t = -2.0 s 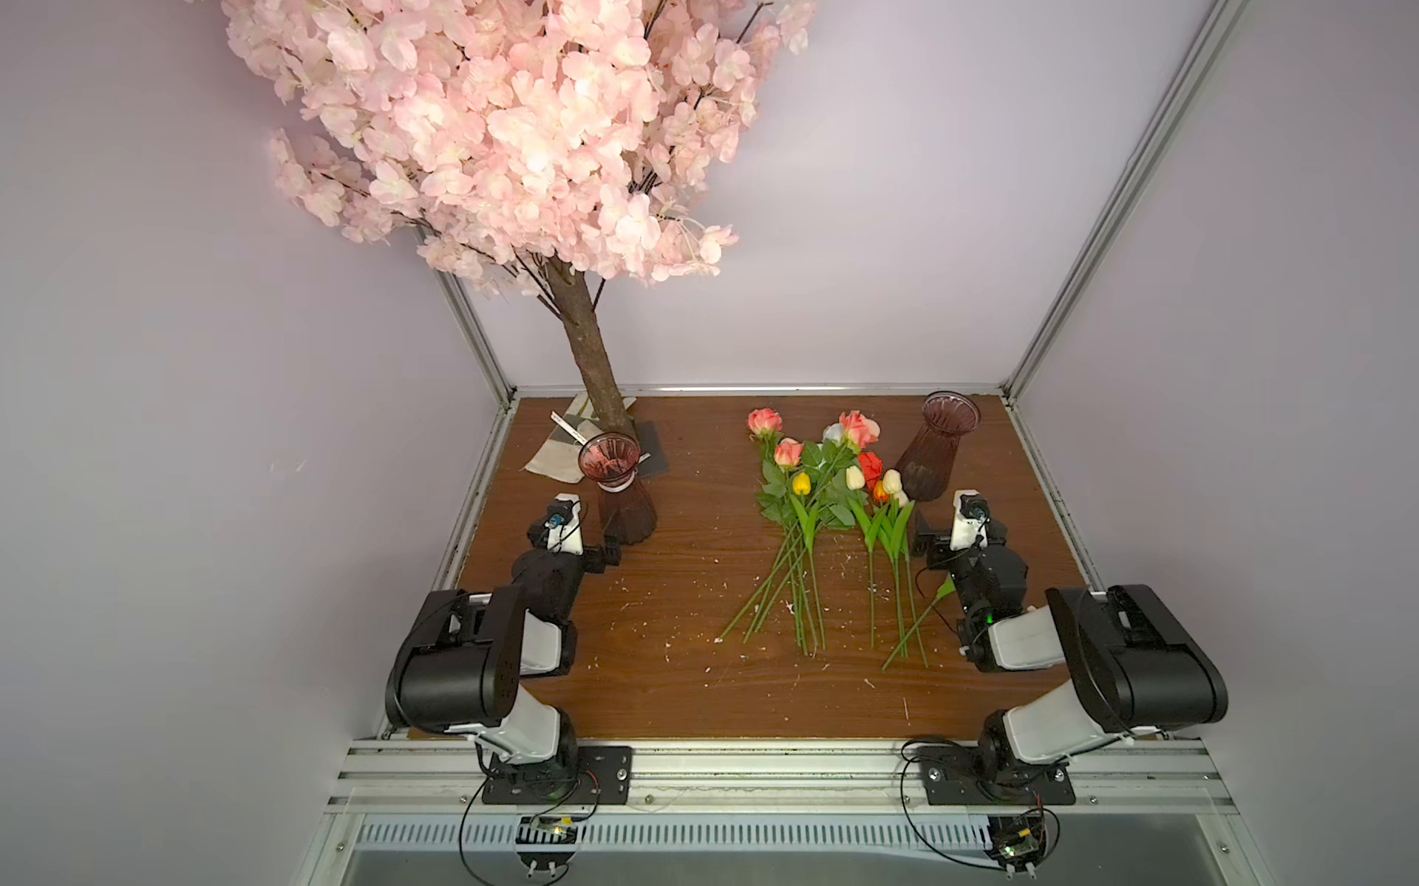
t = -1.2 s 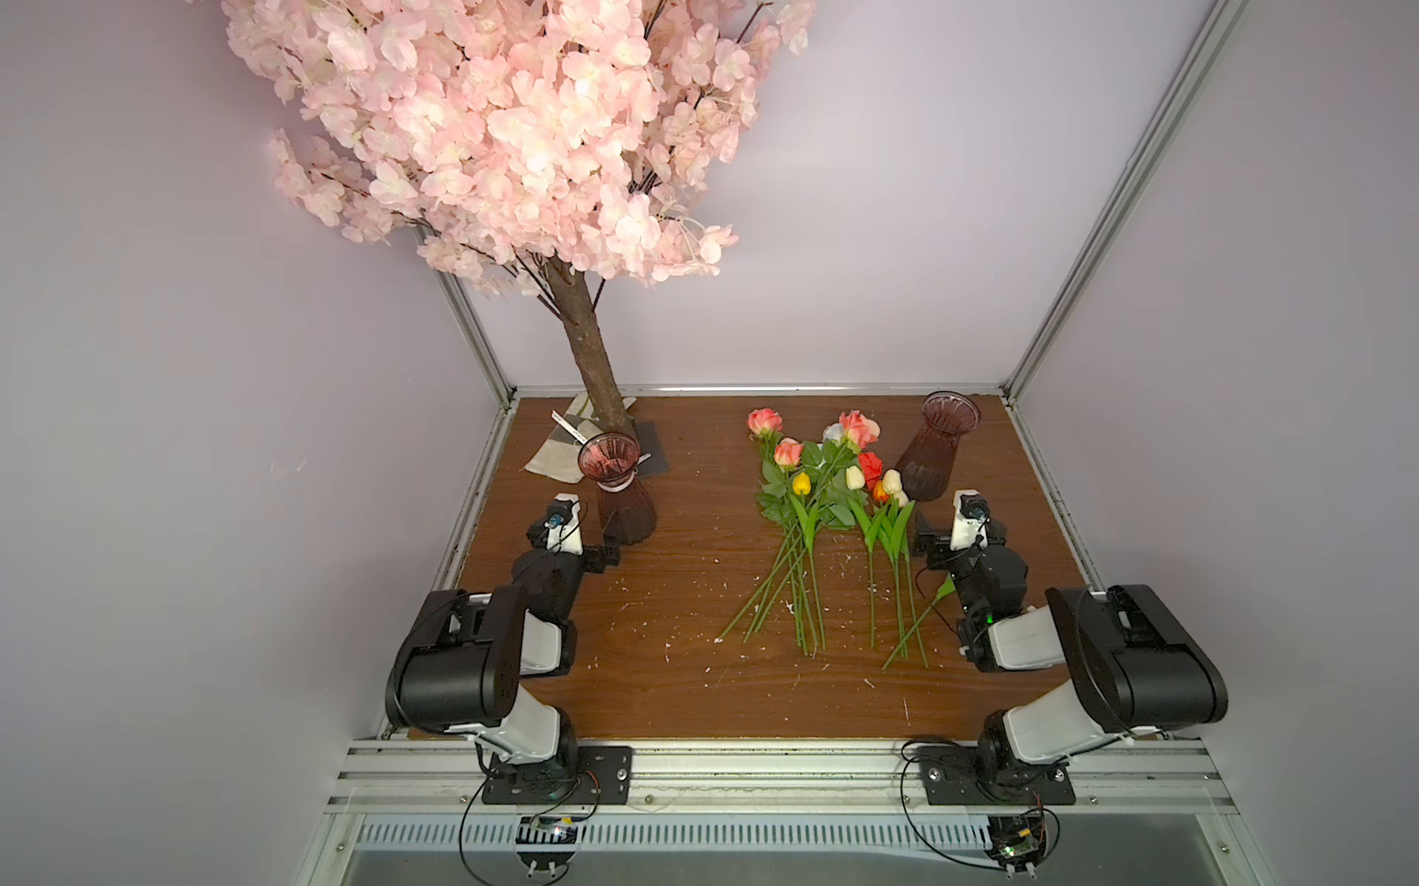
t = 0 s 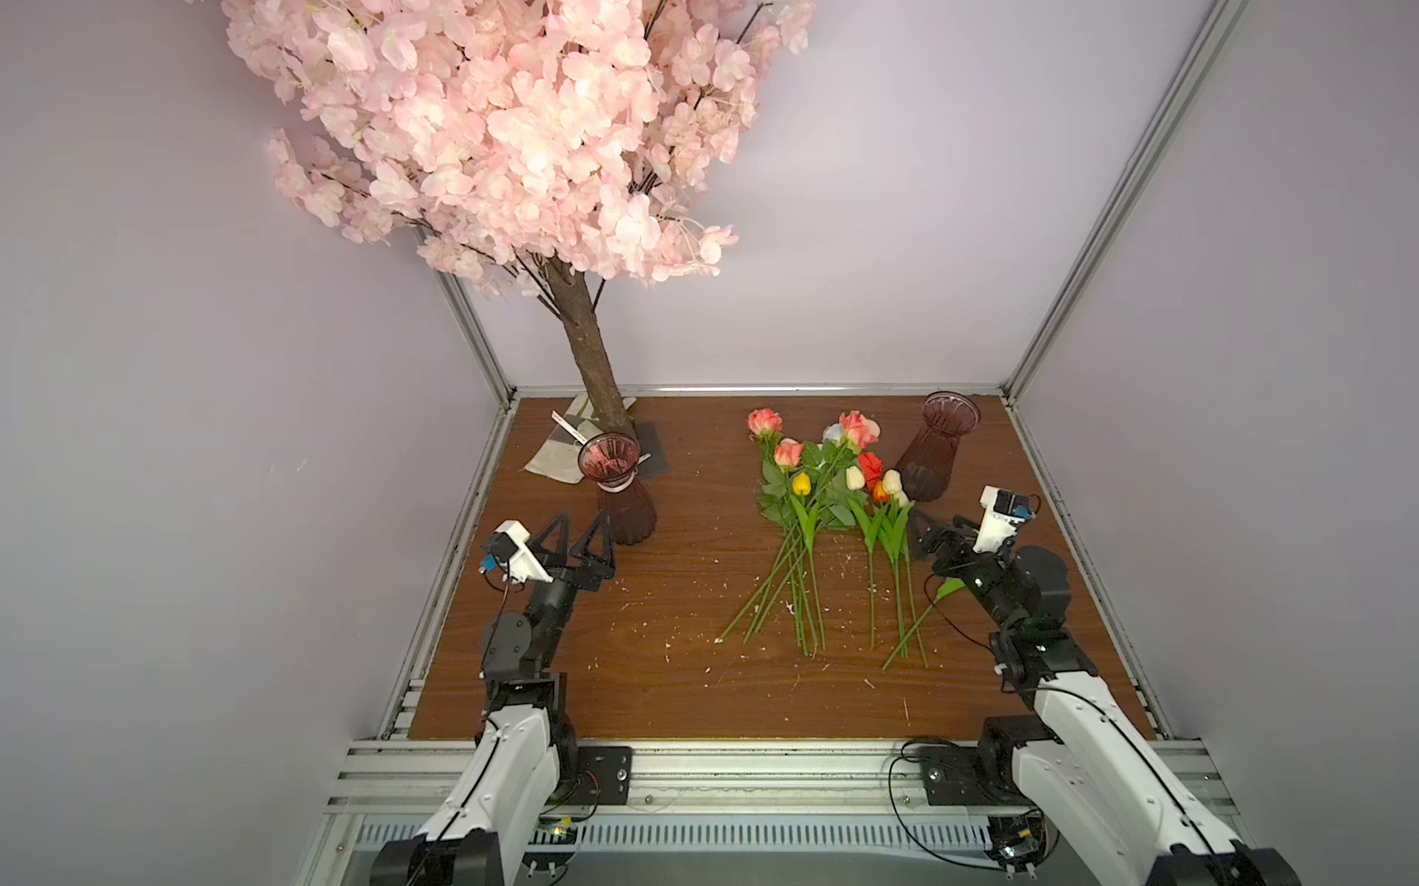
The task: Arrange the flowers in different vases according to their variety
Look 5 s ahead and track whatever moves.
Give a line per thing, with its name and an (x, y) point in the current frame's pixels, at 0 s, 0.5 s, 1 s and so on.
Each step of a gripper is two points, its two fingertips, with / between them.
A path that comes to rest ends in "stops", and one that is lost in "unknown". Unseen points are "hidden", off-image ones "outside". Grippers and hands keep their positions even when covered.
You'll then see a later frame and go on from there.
yellow tulip: (809, 538) (809, 538) (809, 538) (807, 538) (817, 527) (877, 450) (986, 355) (1038, 312) hidden hidden hidden
left gripper: (563, 516)/(605, 514) (632, 507)/(654, 516) (614, 529)/(636, 540) (635, 528)/(664, 535) (662, 527)/(701, 534) (667, 527)/(712, 532) (668, 527)/(715, 532) (670, 528)/(717, 534) (673, 529)/(720, 536) stops
right gripper: (914, 509)/(960, 514) (858, 547)/(891, 543) (823, 558)/(849, 549) (809, 565)/(830, 560) (821, 559)/(833, 556) (871, 498)/(880, 498) (952, 404)/(962, 402) (987, 348)/(1003, 340) (968, 349)/(999, 342) (949, 350)/(995, 344) (924, 401)/(978, 400)

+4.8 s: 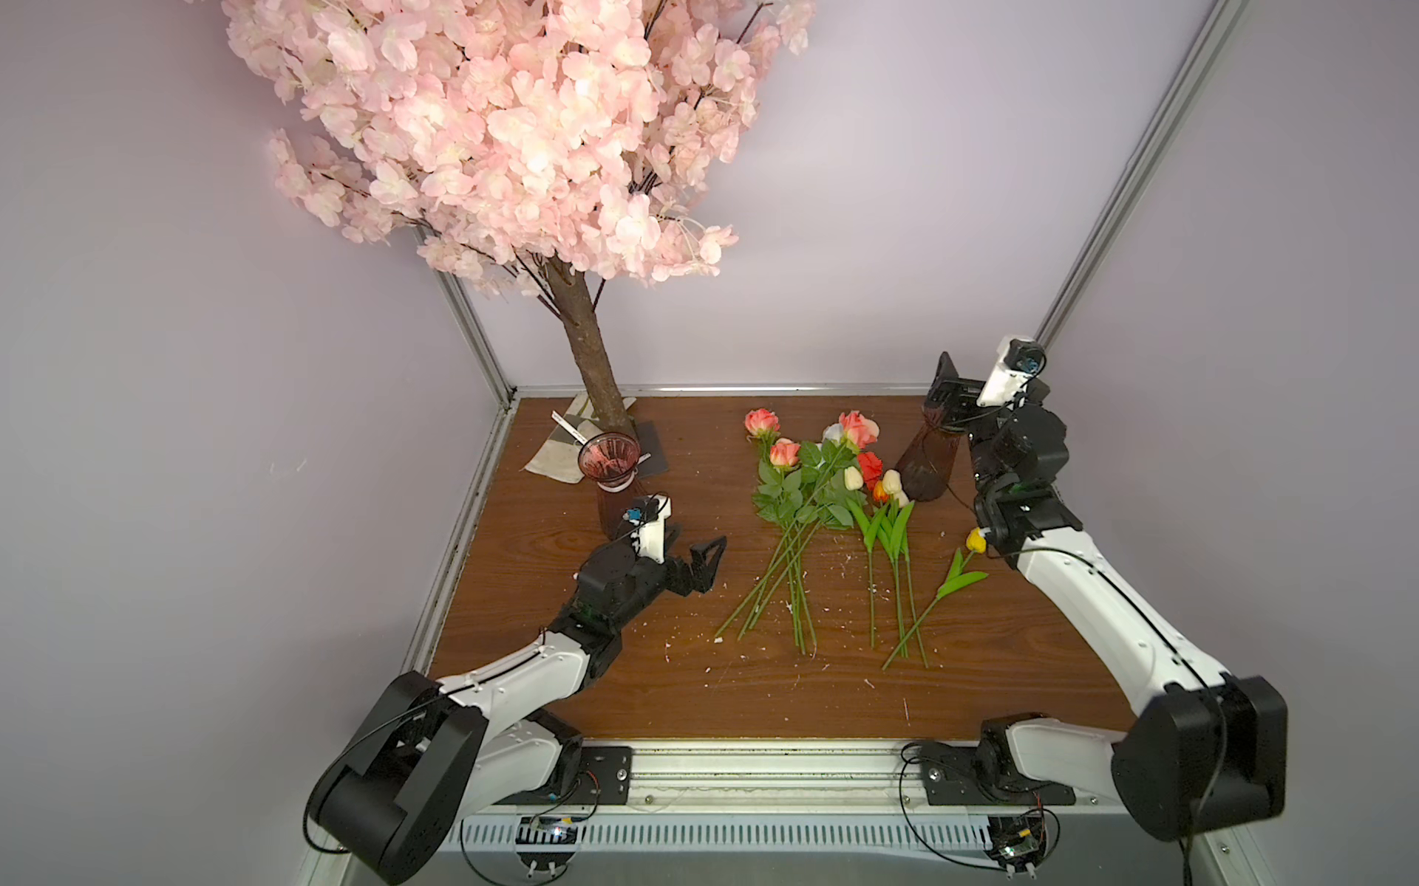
large peach rose: (812, 501) (812, 501) (812, 501) (812, 501) (812, 501) (812, 501) (807, 495) (806, 454) (753, 362) (703, 292) (583, 305)
left gripper: (676, 532)/(727, 536) (687, 530)/(734, 536) (724, 519)/(761, 528) (770, 504)/(794, 517) (791, 501)/(812, 513) (799, 504)/(818, 513) (797, 506)/(808, 512) (787, 474)/(796, 479) (735, 426)/(744, 429) (687, 387)/(696, 389) (600, 356)/(609, 355)
right gripper: (944, 352)/(1002, 350) (894, 475)/(941, 474) (888, 523)/(931, 525) (899, 544)/(940, 549) stops

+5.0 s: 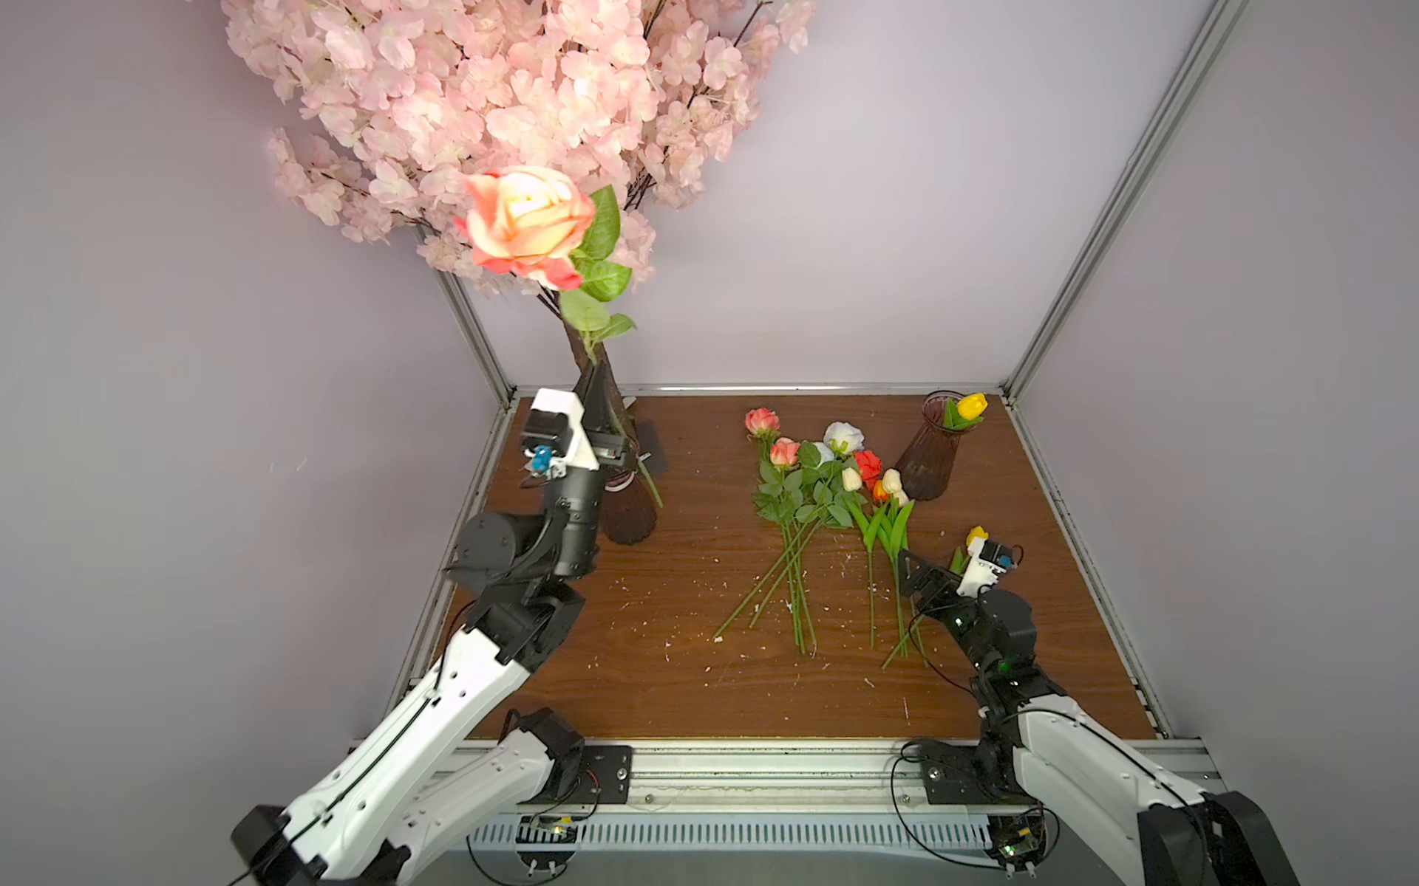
large peach rose: (574, 306) (550, 287) (525, 268) (553, 314) (579, 357) (592, 396) (541, 401) (534, 388) stops
left gripper: (594, 354)/(603, 352) (580, 365)/(589, 364) (565, 377)/(574, 377) (581, 397)/(590, 397) (596, 419)/(605, 419) (607, 436)/(619, 436) (576, 405)/(623, 408) (619, 432)/(661, 430) (670, 483)/(714, 483) (680, 505)/(723, 505) (689, 527)/(732, 527)
right gripper: (900, 552)/(940, 556) (899, 553)/(939, 557) (898, 554)/(938, 558) (897, 554)/(937, 558) (896, 554)/(936, 558) (896, 554)/(936, 558) (891, 554)/(931, 556) (874, 554)/(914, 554) (869, 545)/(909, 545) (859, 557)/(894, 556) (849, 569)/(878, 567)

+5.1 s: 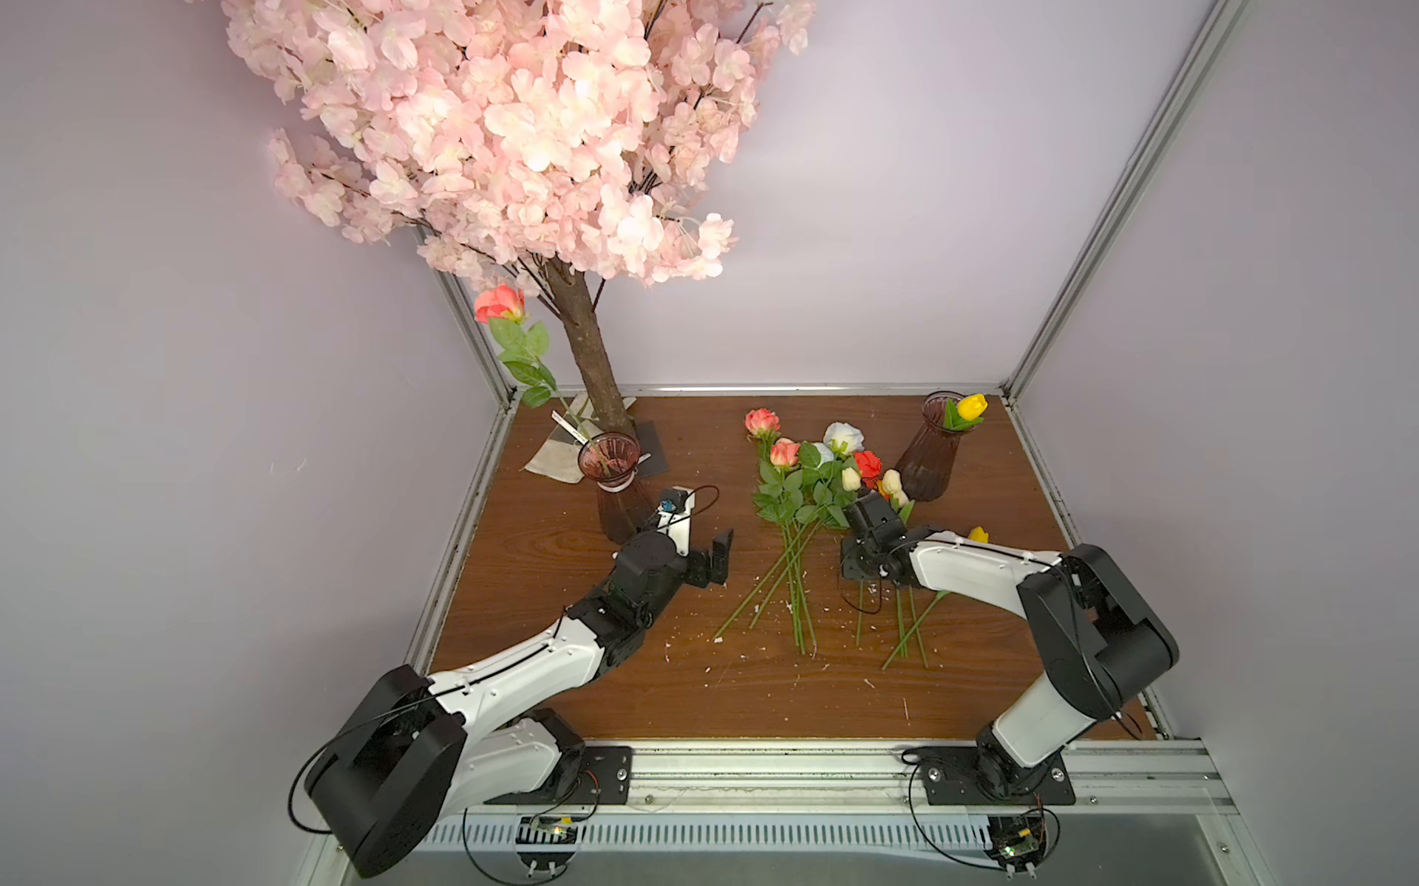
cream white tulip: (858, 540) (858, 528) (882, 459) (945, 349) (980, 287) (973, 295) (949, 388) (973, 421) stops
left gripper: (689, 527)/(732, 527) (689, 527)/(732, 527) (689, 527)/(732, 527) (689, 527)/(732, 527) (690, 527)/(732, 527) (692, 527)/(734, 527) (694, 529)/(736, 529) (703, 534)/(745, 538) (736, 526)/(769, 533) (766, 516)/(792, 526) (788, 509)/(810, 520)
right gripper: (851, 565)/(865, 565) (856, 555)/(865, 555) (877, 503)/(886, 503) (929, 394)/(938, 395) (959, 333)/(968, 335) (958, 346)/(967, 348) (942, 354)/(984, 354) (953, 328)/(1002, 337) (914, 469)/(959, 473) (900, 542)/(943, 544) (903, 565)/(945, 567)

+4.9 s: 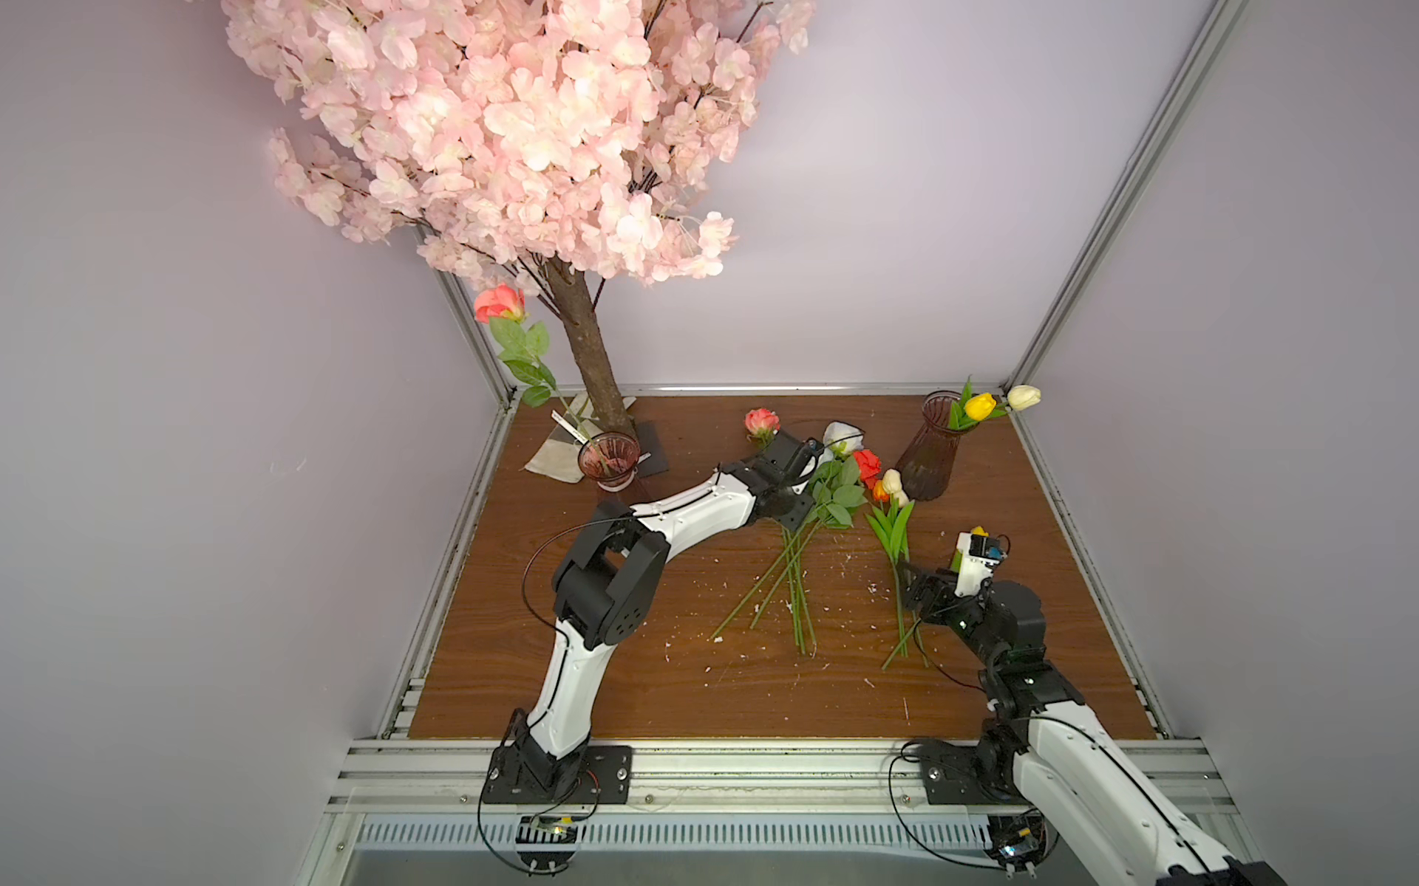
pale blue-white rose: (803, 507) (805, 509) (807, 512) (807, 512) (807, 512) (805, 512) (772, 450) (728, 366) (683, 283) (649, 324) (622, 348)
left gripper: (787, 507)/(809, 518) (793, 515)/(813, 525) (798, 523)/(816, 532) (798, 505)/(823, 516) (796, 520)/(820, 531) (798, 528)/(810, 536) (764, 487)/(773, 492) (718, 429)/(727, 433) (672, 370)/(681, 373) (642, 400)/(651, 402) (624, 413)/(633, 416)

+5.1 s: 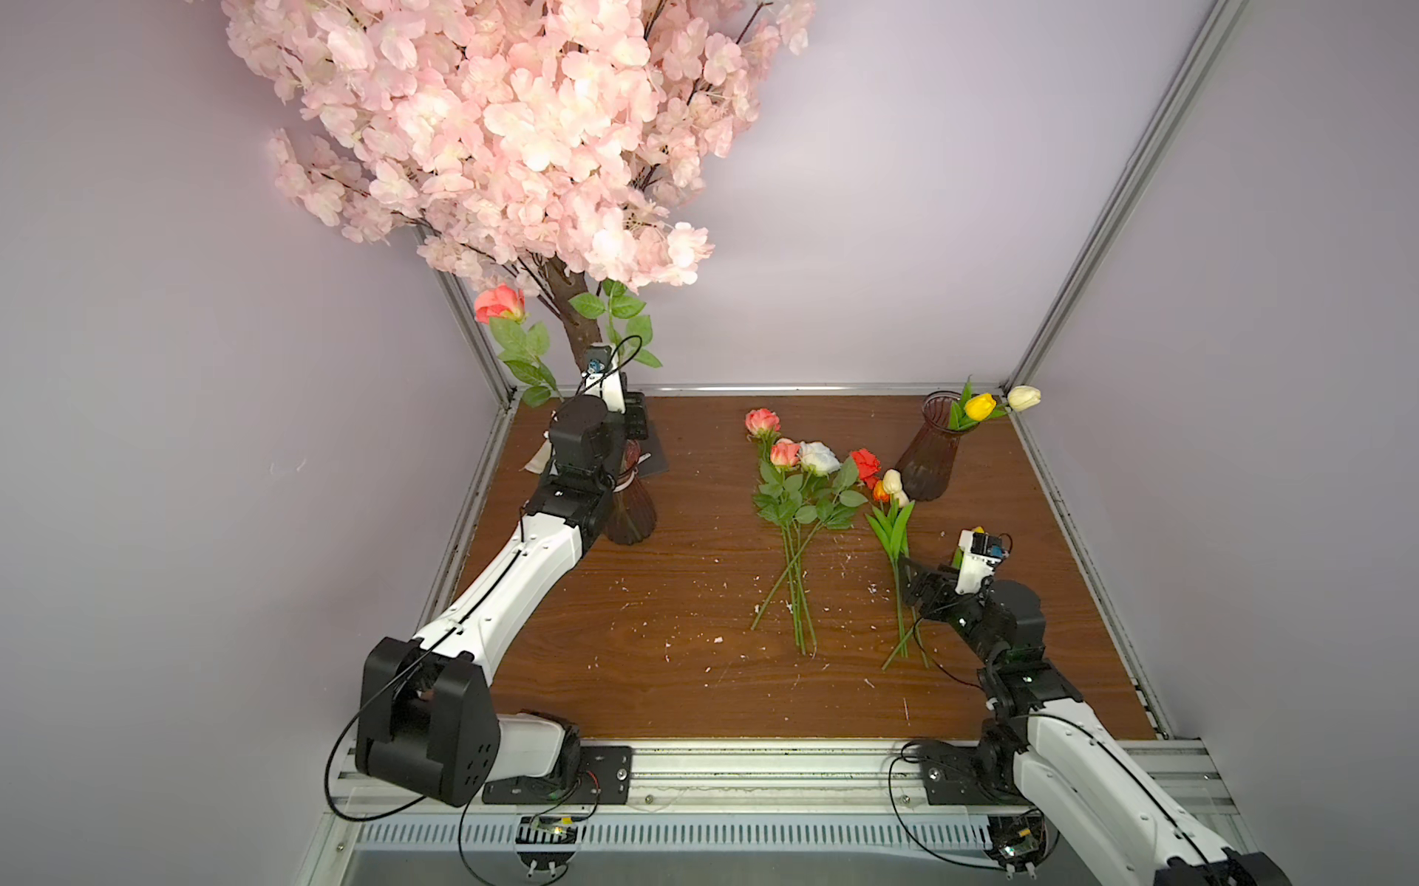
pale blue-white rose: (616, 350) (621, 381) (630, 386) (651, 389) stops
left gripper: (621, 414)/(630, 416) (614, 436)/(625, 439) (598, 438)/(636, 439) (613, 457)/(658, 455) (685, 507)/(719, 509) (761, 538)/(786, 546) (797, 543)/(819, 552) (811, 543)/(833, 554) (808, 539)/(830, 550) (807, 538)/(828, 549) (807, 536)/(818, 544)
right gripper: (905, 563)/(947, 567) (905, 563)/(947, 567) (905, 563)/(947, 567) (895, 561)/(939, 564) (872, 571)/(915, 569) (875, 565)/(920, 562) stops

